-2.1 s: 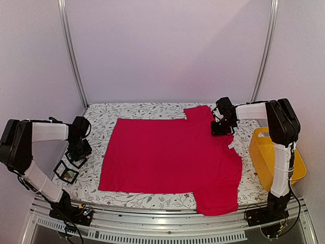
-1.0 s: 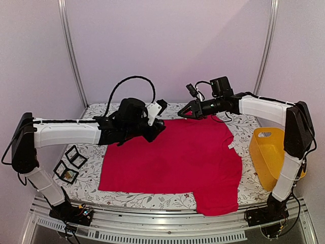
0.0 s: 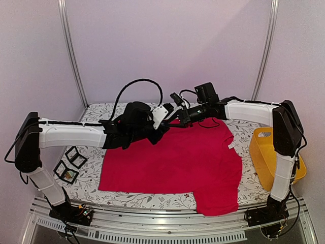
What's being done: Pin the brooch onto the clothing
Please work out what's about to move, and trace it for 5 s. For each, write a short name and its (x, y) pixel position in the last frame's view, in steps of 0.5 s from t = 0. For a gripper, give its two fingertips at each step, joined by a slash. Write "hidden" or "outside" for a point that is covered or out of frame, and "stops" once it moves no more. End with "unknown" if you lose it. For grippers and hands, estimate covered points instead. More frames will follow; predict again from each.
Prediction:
round blue brooch with white back: (165, 125) (176, 123) (188, 119) (183, 115) (179, 120) (177, 121) (176, 122) (173, 121) (172, 122) stops
robot's left gripper: (162, 122)/(168, 128) (159, 116)/(172, 128) (160, 99)/(169, 104) (172, 108)/(176, 111) (175, 112)/(177, 113) (176, 118)/(176, 118) (174, 116)/(174, 116) (171, 116)/(171, 116) (172, 119)/(172, 119) stops
robot's right gripper: (165, 125)/(165, 125) (178, 124)/(178, 124) (191, 121)/(191, 121) (186, 116)/(186, 116) (181, 122)/(181, 122) (180, 123)/(180, 123) (180, 122)/(185, 103) (192, 88)/(192, 80) (175, 117)/(175, 114) (176, 120)/(176, 119) (176, 122)/(176, 121)

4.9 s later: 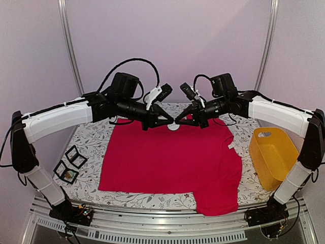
round blue brooch with white back: (174, 125) (176, 111) (182, 87) (183, 84) (181, 89) (176, 105) (173, 115) (173, 115) (174, 112) (175, 108) (175, 108)
robot's left gripper: (173, 121)/(173, 121) (163, 108)/(171, 119) (170, 88)/(174, 100) (178, 83)/(179, 89) (180, 87)/(180, 88) (171, 106)/(171, 106) (171, 116)/(171, 116) (171, 117)/(172, 117) (170, 113)/(171, 117) (171, 111)/(171, 111) (172, 111)/(172, 112)
robot's right gripper: (176, 121)/(176, 121) (179, 109)/(179, 109) (190, 82)/(190, 82) (188, 83)/(188, 83) (185, 86)/(186, 83) (196, 89)/(197, 79) (180, 114)/(180, 108) (177, 115)/(177, 115) (178, 115)/(178, 115) (179, 113)/(178, 107) (177, 112)/(176, 108)

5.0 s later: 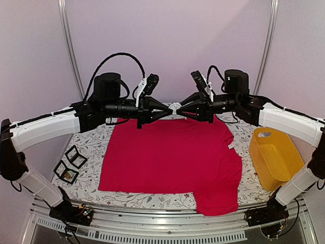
round blue brooch with white back: (175, 108) (174, 109) (175, 109) (172, 110) (172, 112) (172, 113) (179, 108) (204, 141) (204, 142) (208, 136) (209, 139)
robot's left gripper: (172, 111)/(172, 112) (172, 113)/(172, 113) (172, 112)/(172, 112) (168, 114)/(168, 114) (168, 115)/(169, 115) (169, 115)/(169, 116) (162, 105)/(168, 117) (125, 140)/(134, 139) (114, 135)/(122, 133) (171, 132)/(179, 143) (189, 156)/(192, 166)
robot's right gripper: (177, 112)/(176, 108) (176, 112)/(175, 111) (175, 116)/(174, 109) (181, 114)/(181, 106) (177, 112)/(177, 106) (176, 113)/(176, 113) (181, 109)/(181, 109) (207, 142)/(207, 142) (207, 143)/(207, 143) (211, 135)/(211, 135) (211, 140)/(211, 140)

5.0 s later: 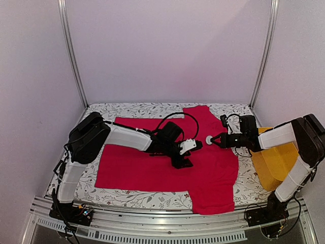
round blue brooch with white back: (209, 140) (204, 145) (201, 158) (199, 156) (197, 160) (195, 162) (194, 162) (193, 162) stops
robot's left gripper: (190, 156)/(192, 166) (192, 165)/(192, 165) (192, 163)/(192, 163) (191, 162)/(191, 162) (191, 161)/(191, 161) (190, 162)/(190, 162) (190, 163)/(190, 163) (182, 158)/(184, 166) (183, 157)/(183, 164) (187, 161)/(187, 164) (186, 163)/(186, 163)
robot's right gripper: (211, 140)/(211, 140) (207, 146)/(207, 146) (204, 160)/(204, 160) (201, 158)/(201, 158) (198, 161)/(198, 161) (196, 164)/(196, 164) (196, 164)/(196, 164) (195, 167)/(195, 167) (193, 166)/(193, 166) (193, 165)/(193, 165) (192, 170)/(193, 160)

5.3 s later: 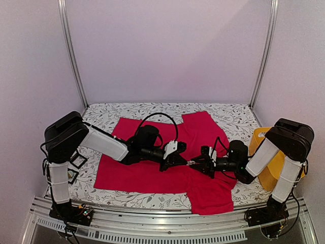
red T-shirt: (172, 160) (172, 160) (172, 160) (172, 160) (172, 160) (172, 160) (172, 160) (172, 160) (173, 157) (174, 153) (174, 153)
robot's left gripper: (186, 163)/(186, 163) (187, 163)/(187, 163) (186, 162)/(186, 162) (187, 161)/(187, 161) (186, 160)/(186, 160) (186, 161)/(186, 161) (185, 164)/(184, 173) (177, 148)/(178, 152) (132, 136)/(135, 136) (127, 129)/(131, 130) (106, 125)/(119, 124)
robot's right gripper: (190, 166)/(191, 161) (190, 166)/(191, 161) (191, 162)/(191, 160) (190, 162)/(192, 158) (190, 160)/(191, 158) (193, 162)/(195, 155) (200, 154)/(204, 146) (206, 129)/(210, 128) (213, 130)/(216, 130) (212, 122)/(215, 122) (199, 117)/(205, 116)

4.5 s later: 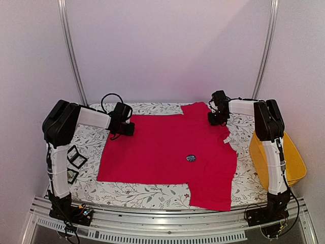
robot's left gripper: (127, 129)/(131, 130) (105, 127)/(117, 127) (84, 131)/(97, 134) (58, 116)/(73, 124) (52, 146)/(65, 156) (54, 157)/(67, 165) (54, 162)/(66, 168) (53, 166)/(66, 172) (53, 167)/(64, 173) (55, 163)/(63, 166) (56, 165)/(60, 167)
robot's right gripper: (212, 122)/(215, 122) (199, 117)/(204, 116) (199, 123)/(204, 121) (199, 124)/(205, 122) (196, 125)/(201, 123) (184, 115)/(189, 112) (179, 119)/(184, 114) (184, 121)/(189, 116) (209, 113)/(214, 110) (206, 111)/(211, 109) (206, 112)/(212, 109)

